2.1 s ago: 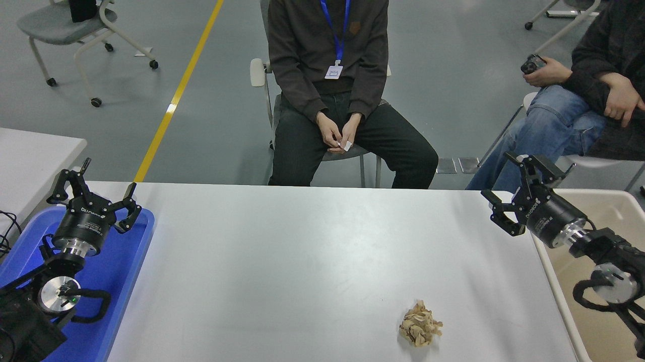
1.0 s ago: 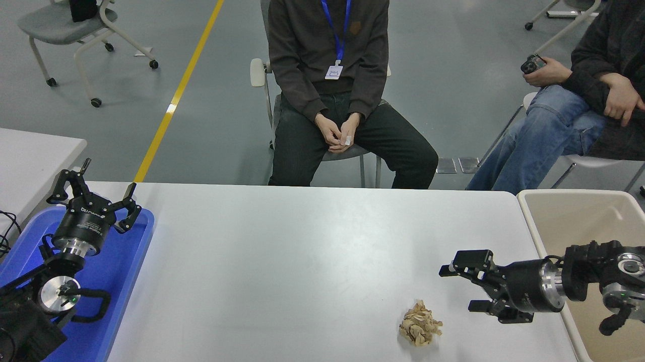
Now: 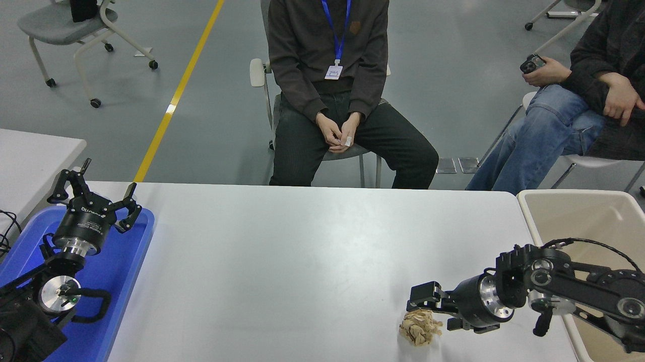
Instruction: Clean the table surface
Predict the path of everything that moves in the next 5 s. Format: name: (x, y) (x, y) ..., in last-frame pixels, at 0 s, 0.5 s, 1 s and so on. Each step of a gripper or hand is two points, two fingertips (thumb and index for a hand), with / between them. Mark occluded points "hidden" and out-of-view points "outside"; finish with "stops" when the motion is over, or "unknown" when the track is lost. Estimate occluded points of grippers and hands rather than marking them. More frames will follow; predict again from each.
crumpled brown paper ball: (420, 325) (415, 324) (413, 325) (414, 327) (415, 332) (413, 319) (427, 296) (452, 255) (482, 221) (516, 199) (565, 179)
small white paper slip: (349, 141) (349, 141) (349, 141) (349, 141) (349, 141) (349, 141) (351, 141) (355, 135) (354, 129) (352, 133) (342, 146)
left hand of person with lanyard: (342, 136)/(343, 145) (342, 136)/(343, 145) (342, 136)/(343, 145) (342, 136)/(343, 145) (342, 136)/(343, 145) (342, 136)/(343, 145) (344, 136)/(345, 145) (350, 131)/(351, 140) (353, 127)/(354, 136) (350, 130)/(352, 139) (340, 143)/(339, 151)
right hand of person with lanyard: (344, 139)/(348, 147) (344, 139)/(348, 147) (344, 139)/(348, 147) (344, 139)/(348, 147) (344, 139)/(348, 147) (344, 139)/(348, 147) (346, 139)/(350, 147) (352, 134)/(355, 141) (358, 130)/(357, 137) (357, 136)/(355, 143) (347, 147)/(345, 155)
robot's right gripper: (404, 306)/(440, 325) (388, 304)/(424, 318) (395, 319)/(433, 327) (399, 322)/(421, 326) (408, 337)/(408, 337) (406, 320)/(406, 320) (421, 296)/(421, 296) (444, 254)/(444, 254) (472, 218)/(472, 218) (509, 196)/(509, 196) (561, 174)/(561, 174)

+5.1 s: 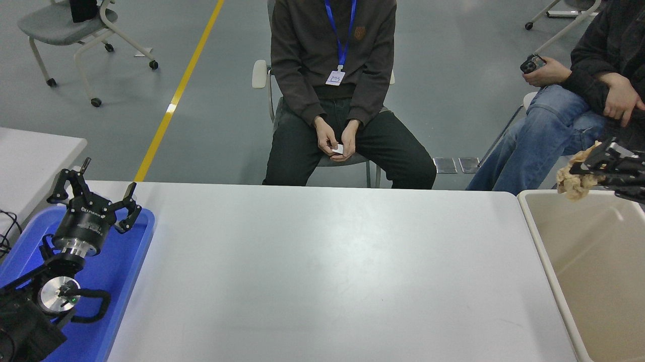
crumpled brown paper ball: (579, 174) (644, 200) hidden hidden (644, 258) (628, 259) (626, 257) hidden hidden hidden hidden
small white paper slip: (339, 150) (335, 154) (333, 156) (336, 156) (341, 156) (356, 151) (369, 148) (367, 148) (364, 150) (356, 148) (354, 147)
left hand of person with lanyard: (337, 147)/(335, 155) (335, 151)/(331, 159) (332, 153)/(329, 160) (333, 152)/(330, 159) (337, 153)/(334, 159) (354, 149)/(350, 155) (366, 147)/(363, 153) (365, 147)/(362, 153) (359, 148)/(356, 155) (354, 146)/(350, 153) (350, 145)/(347, 152)
right hand of person with lanyard: (344, 150)/(342, 158) (342, 154)/(339, 162) (339, 155)/(338, 163) (340, 153)/(341, 162) (343, 153)/(345, 161) (362, 151)/(366, 158) (375, 148)/(377, 155) (373, 148)/(376, 154) (372, 150)/(374, 157) (362, 148)/(366, 155) (380, 61)/(385, 64)
robot's right gripper: (580, 170)/(580, 170) outside outside outside (644, 253)/(644, 253) (621, 256)/(623, 257) (604, 243)/(644, 269) (608, 242)/outside (613, 226)/(643, 258) (599, 200)/(605, 237) (560, 173)/(539, 207)

